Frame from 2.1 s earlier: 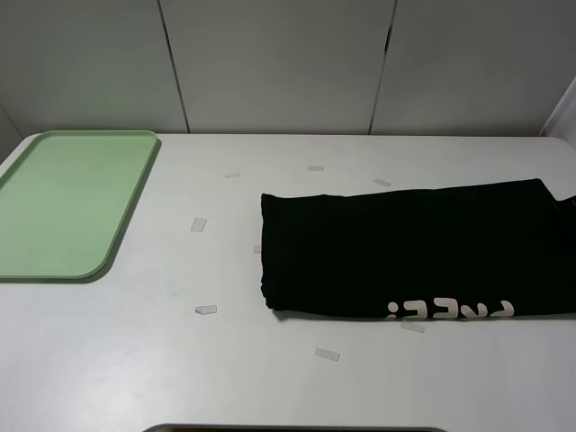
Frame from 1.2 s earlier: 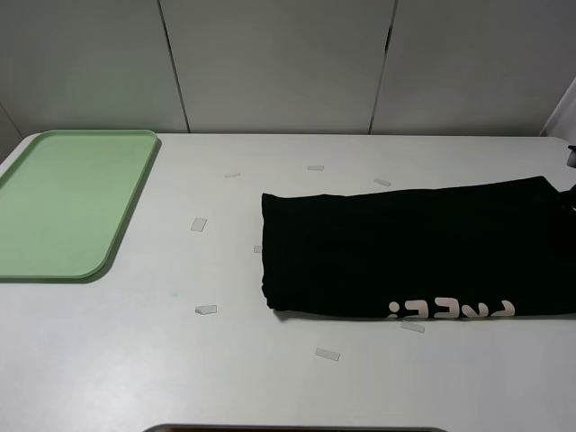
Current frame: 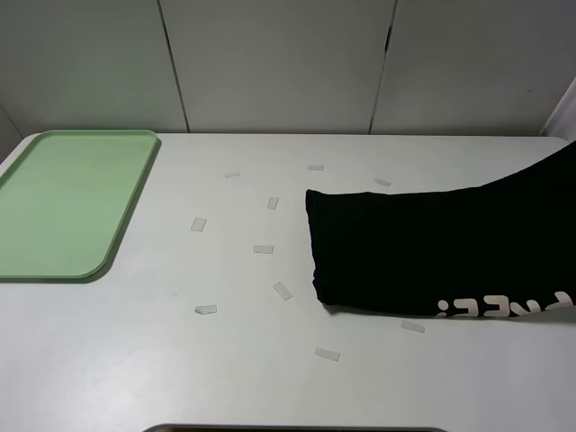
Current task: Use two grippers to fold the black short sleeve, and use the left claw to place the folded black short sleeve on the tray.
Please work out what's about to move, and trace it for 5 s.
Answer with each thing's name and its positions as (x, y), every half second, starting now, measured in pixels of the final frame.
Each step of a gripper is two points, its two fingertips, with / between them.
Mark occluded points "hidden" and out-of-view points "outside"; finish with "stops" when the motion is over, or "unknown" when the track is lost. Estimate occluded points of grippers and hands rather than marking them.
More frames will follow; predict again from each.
black short-sleeve shirt: (462, 244) (458, 249) (454, 252) (449, 252) (442, 253) (435, 253) stops
right gripper: outside outside outside (531, 228)/(538, 230) (505, 235)/(515, 238) (490, 226)/(518, 232) (486, 194)/(533, 202) (548, 176)/(574, 182) (525, 162)/(549, 176) (490, 178)/(521, 192) (460, 199)/(498, 211)

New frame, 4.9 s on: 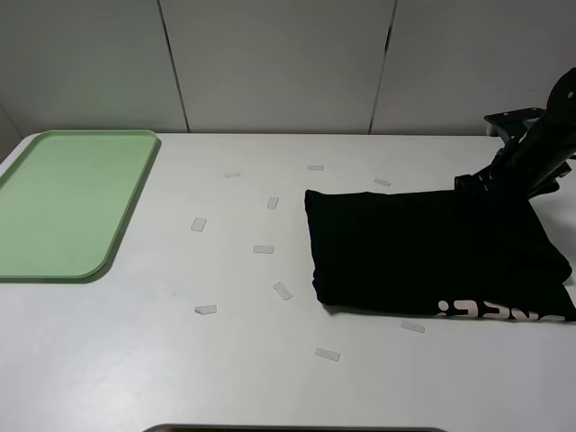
right gripper: (462, 200)/(500, 212) (456, 189)/(499, 202) (458, 175)/(506, 189) outside outside outside outside outside outside outside outside

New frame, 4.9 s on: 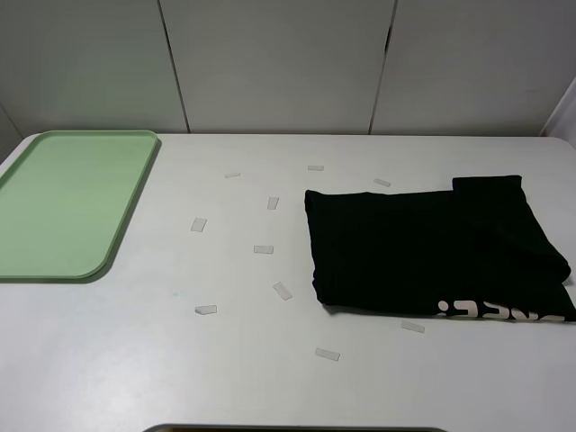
left gripper: outside outside (79, 165)/(87, 159) (229, 190)/(253, 193) (279, 216)/(309, 218) (304, 241)/(338, 240) (329, 266)/(367, 263) (333, 261)/(362, 258) (339, 260)/(357, 258) (345, 263)/(353, 261) (335, 261)/(342, 260)

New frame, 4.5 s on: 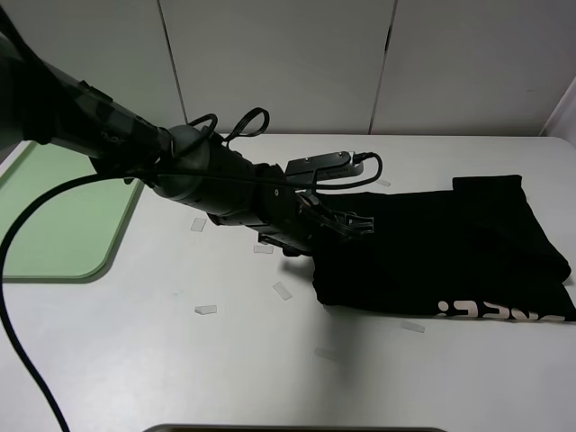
black short-sleeve shirt: (436, 250) (430, 251) (424, 252) (416, 253) (405, 254) (394, 255) stops
left gripper: (346, 263)/(353, 261) (334, 261)/(342, 260) (323, 260)/(330, 258) (312, 259)/(319, 257) (301, 258)/(308, 256) (289, 257)/(297, 256) (277, 257)/(304, 251) (259, 256)/(308, 243) (266, 255)/(311, 244) (277, 256)/(298, 251) (282, 252)/(290, 250)

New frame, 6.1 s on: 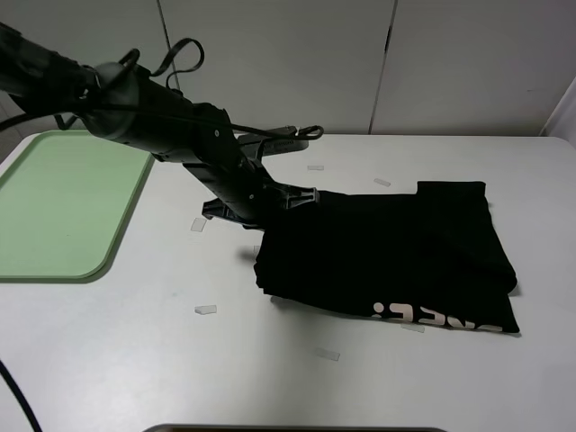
black short-sleeve shirt: (388, 254) (345, 253) (295, 254) (285, 258) (307, 261) (318, 261) stops
left gripper: (277, 235)/(284, 232) (244, 208)/(251, 205) (203, 191)/(211, 189) (222, 186)/(230, 183) (290, 198)/(298, 195) (327, 221)/(350, 216) (338, 247)/(386, 239) (304, 196)/(379, 209) (238, 198)/(315, 204) (227, 228)/(299, 224) (231, 248)/(295, 239)

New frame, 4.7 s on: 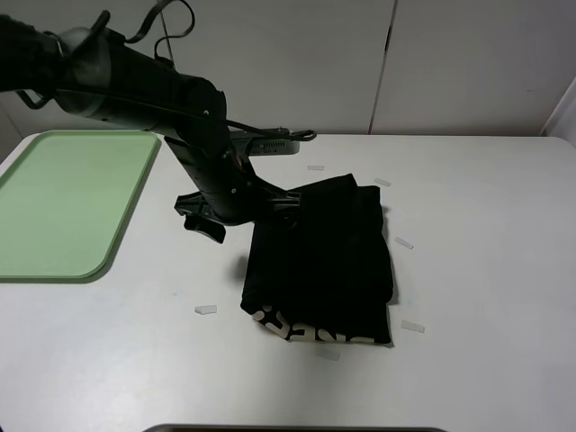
black short-sleeve shirt: (320, 262) (320, 262) (321, 263) (321, 263) (310, 262) (265, 252) (201, 235) (137, 218) (87, 202) (62, 200) (59, 203)
left gripper: (222, 242)/(292, 233) (238, 253)/(296, 244) (253, 264)/(300, 254) (267, 265)/(290, 259) (261, 257)/(270, 255) (213, 240)/(222, 237) (148, 218)/(156, 215) (83, 196)/(90, 192) (29, 181)/(37, 177) (3, 184)/(9, 180) (0, 190)/(9, 186)

